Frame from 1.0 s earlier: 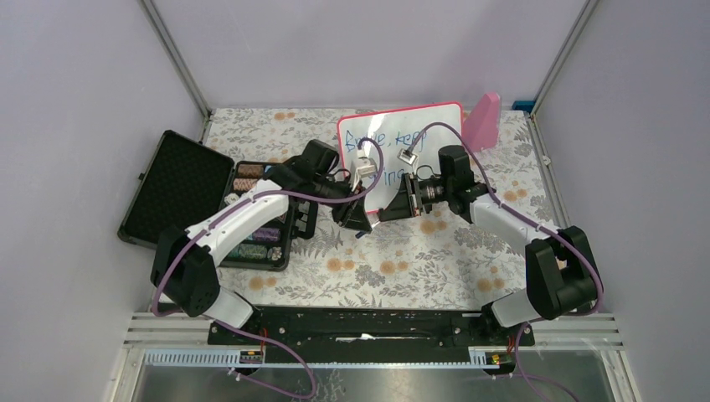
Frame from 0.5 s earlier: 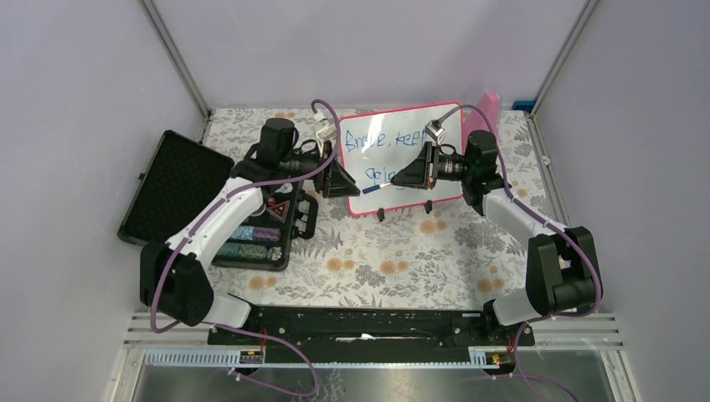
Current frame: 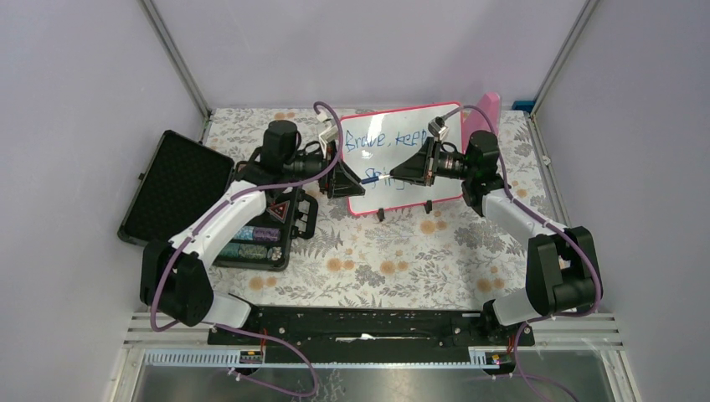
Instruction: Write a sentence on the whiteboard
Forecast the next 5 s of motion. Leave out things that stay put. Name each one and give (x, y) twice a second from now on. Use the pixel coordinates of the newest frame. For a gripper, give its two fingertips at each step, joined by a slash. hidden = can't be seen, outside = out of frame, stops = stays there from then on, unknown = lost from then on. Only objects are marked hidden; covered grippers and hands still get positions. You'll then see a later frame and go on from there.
white marker with blue cap: (385, 177) (384, 181) (383, 184) (381, 186) (384, 194) (386, 201) (385, 206) (384, 209) (383, 208) (383, 209) hidden
robot's left gripper: (361, 180)/(365, 190) (369, 190)/(369, 191) (370, 194)/(370, 195) (369, 198)/(369, 199) (369, 202)/(369, 203) (365, 219)/(365, 221) (364, 224)/(364, 225) (363, 225)/(363, 226) (362, 224)/(363, 225) (364, 226)/(364, 227) (368, 235)/(369, 236)
robot's right gripper: (390, 172)/(390, 174) (384, 178)/(384, 179) (382, 182)/(382, 182) (377, 185)/(378, 185) (373, 184)/(374, 185) (438, 148)/(435, 147) (449, 140)/(443, 150) (460, 132)/(453, 152) (452, 157)/(471, 145) (408, 225)/(408, 193) (389, 225)/(385, 201)

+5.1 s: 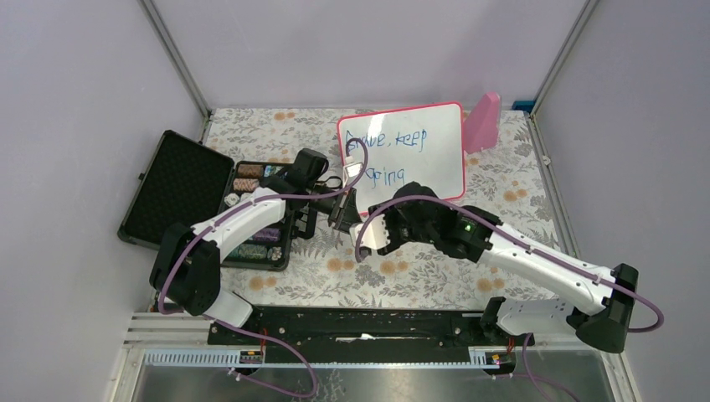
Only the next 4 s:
white marker with blue cap: hidden hidden hidden (444, 188) (471, 195) (481, 207) (490, 217) stops
robot's left gripper: (369, 236)/(369, 237) (369, 237)/(370, 238) (366, 232)/(370, 238) (333, 192)/(348, 197) (308, 168)/(331, 175) (302, 170)/(325, 175) (299, 171)/(322, 175) (270, 150)/(294, 151) (201, 117)/(231, 114)
robot's right gripper: (387, 225)/(382, 204) (384, 225)/(383, 221) (391, 223)/(391, 223) (437, 194)/(437, 194) (497, 201)/(497, 201) (489, 214)/(491, 213) (483, 216)/(494, 216) (485, 167)/(511, 167) (534, 98)/(564, 100)

